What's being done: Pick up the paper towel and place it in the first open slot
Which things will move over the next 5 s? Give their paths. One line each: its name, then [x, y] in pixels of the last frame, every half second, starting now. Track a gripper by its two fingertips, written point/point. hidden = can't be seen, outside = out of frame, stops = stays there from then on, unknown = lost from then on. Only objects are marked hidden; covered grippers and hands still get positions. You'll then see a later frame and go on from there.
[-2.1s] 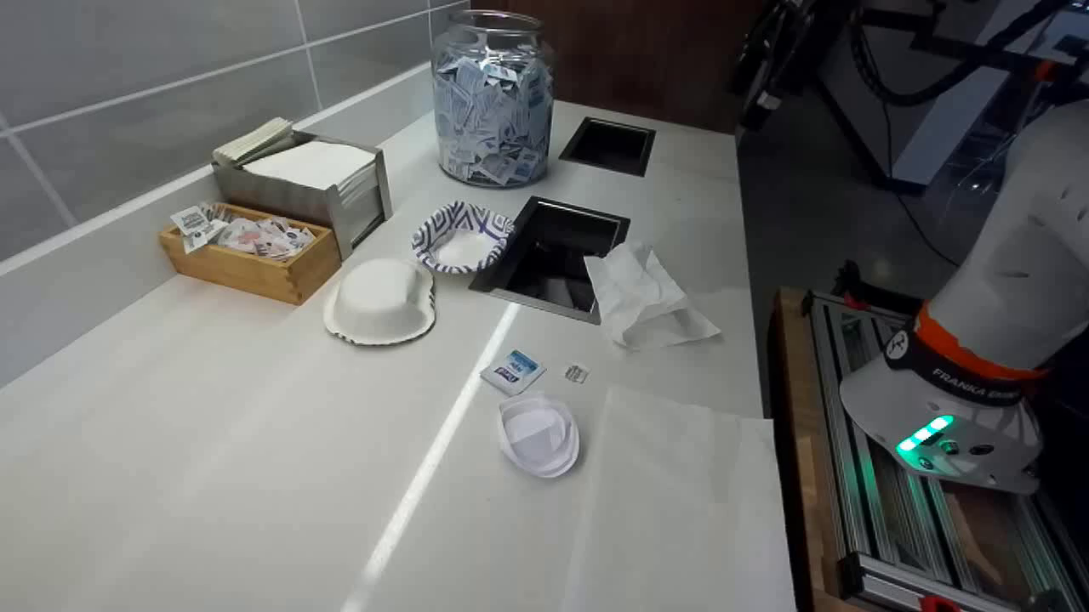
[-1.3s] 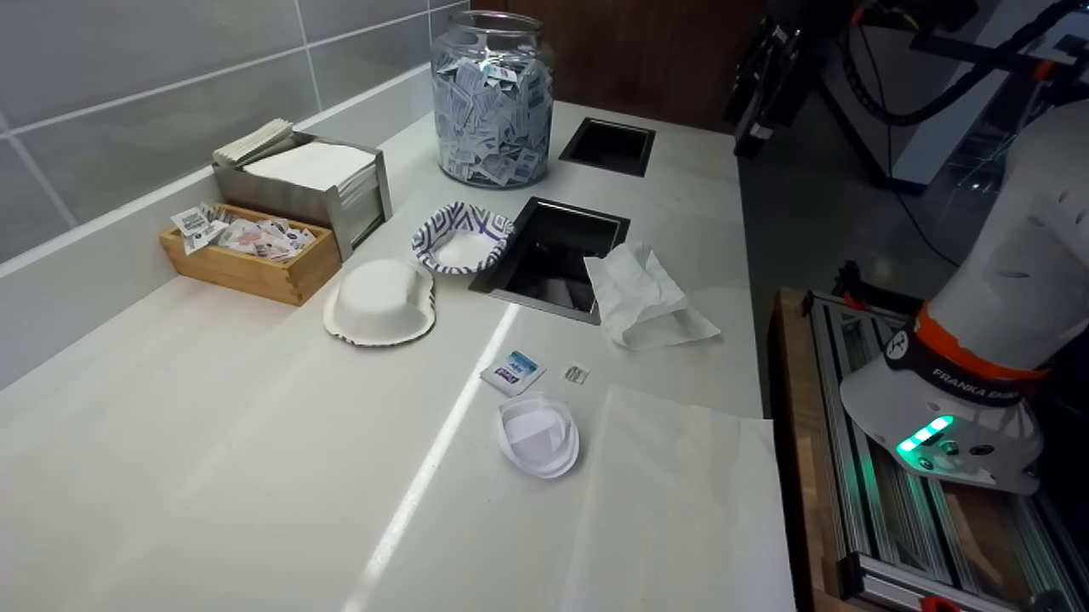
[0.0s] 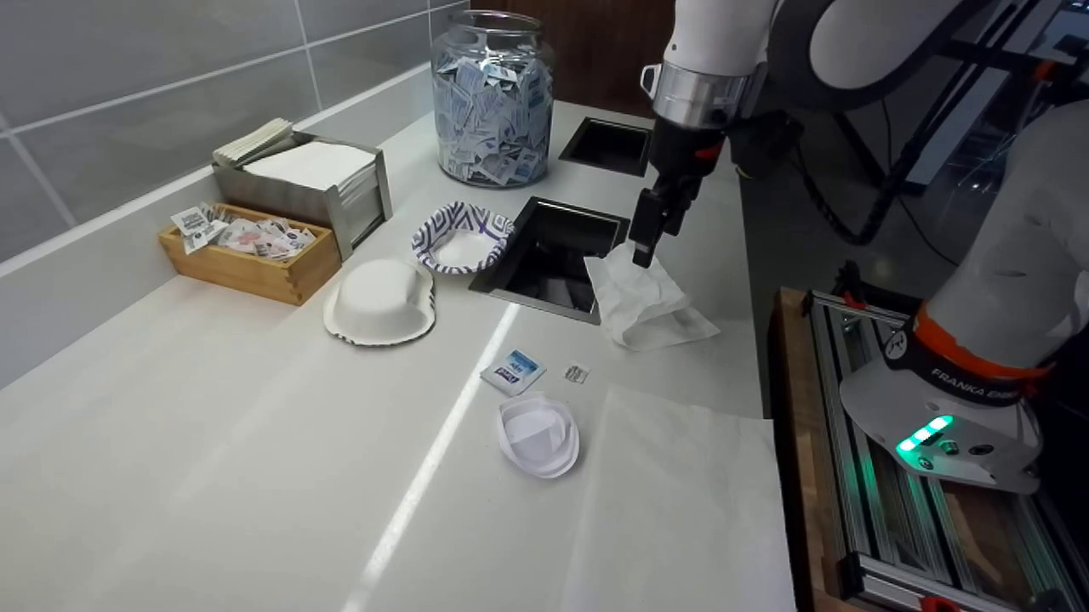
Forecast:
gripper: [668, 233]/[642, 263] [665, 249]/[657, 291] [634, 257]/[635, 300] [636, 275]/[641, 319] [638, 286]/[644, 327] [633, 298]/[634, 314] [626, 300]/[626, 304] [628, 281]/[626, 307] [644, 266]/[635, 309] [650, 253]/[627, 288] [648, 254]/[621, 283]

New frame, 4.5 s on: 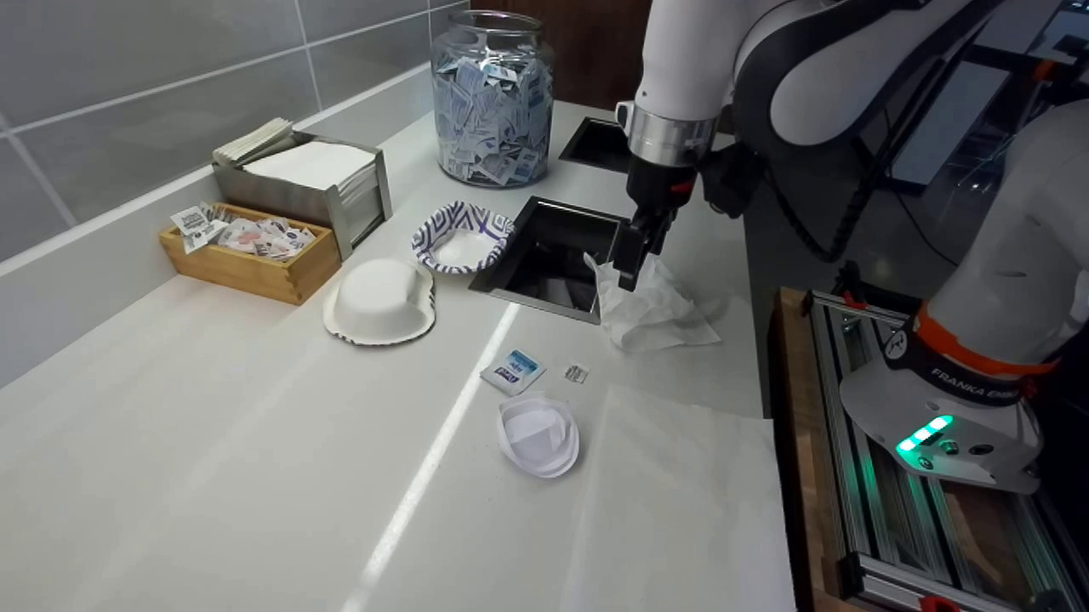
crumpled white paper towel: [648, 308] [646, 304] [649, 304] [658, 300] [664, 300] [666, 304] [665, 315] stops
gripper: [650, 253]/[627, 287] [648, 254]/[620, 283] [645, 267]/[617, 295] [641, 276]/[621, 296] [629, 284]/[626, 288] [636, 280]/[630, 288] [654, 262]/[635, 292] [660, 258]/[651, 299] [648, 279]/[649, 325] [653, 304]/[657, 351] [654, 322]/[656, 345]

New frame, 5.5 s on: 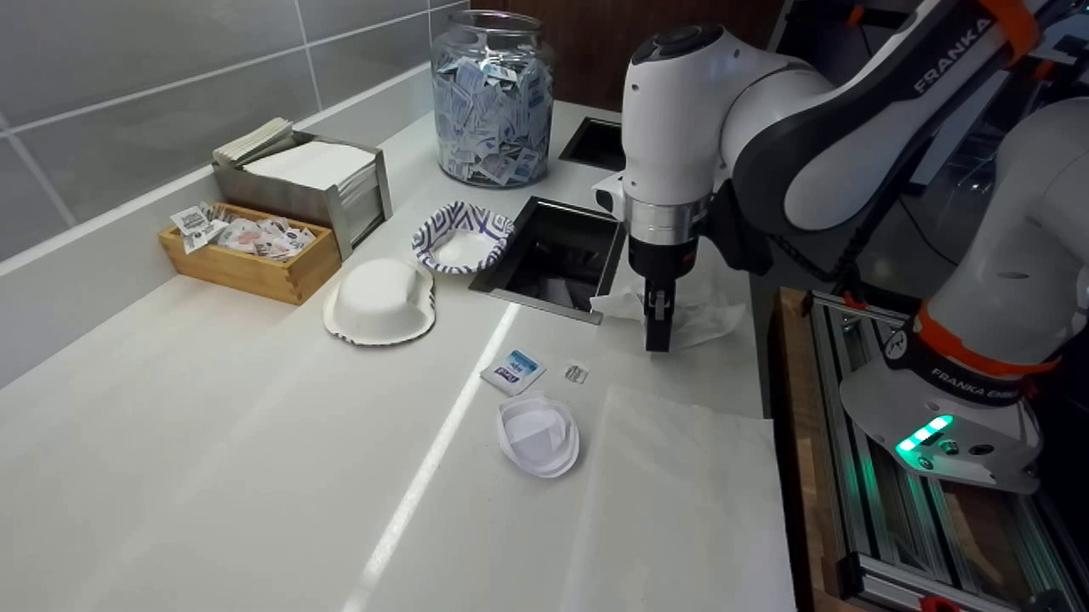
gripper: [655, 332]/[655, 334] [654, 310]/[653, 318] [668, 275]/[661, 309] [678, 246]/[652, 282] [675, 247]/[645, 278] [662, 274]/[638, 305] [659, 293]/[649, 306] [655, 302]/[655, 303] [647, 277]/[645, 279] [663, 248]/[648, 270] [673, 248]/[654, 284]

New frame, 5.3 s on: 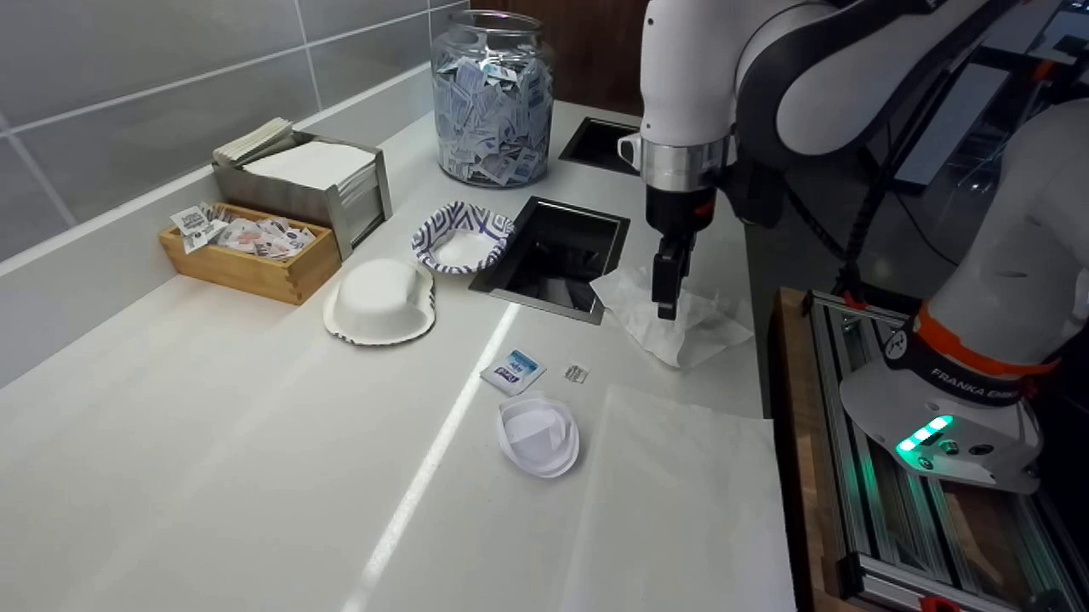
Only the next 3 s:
crumpled white paper towel: [672, 316] [673, 314] [679, 308] [646, 243] [612, 202] [592, 202] hidden
gripper: [678, 274]/[667, 314] [679, 304]/[673, 335] [673, 314]/[671, 321] [650, 253]/[649, 254] [612, 205]/[612, 205] [598, 194]/[591, 206] [604, 179]/[586, 208]

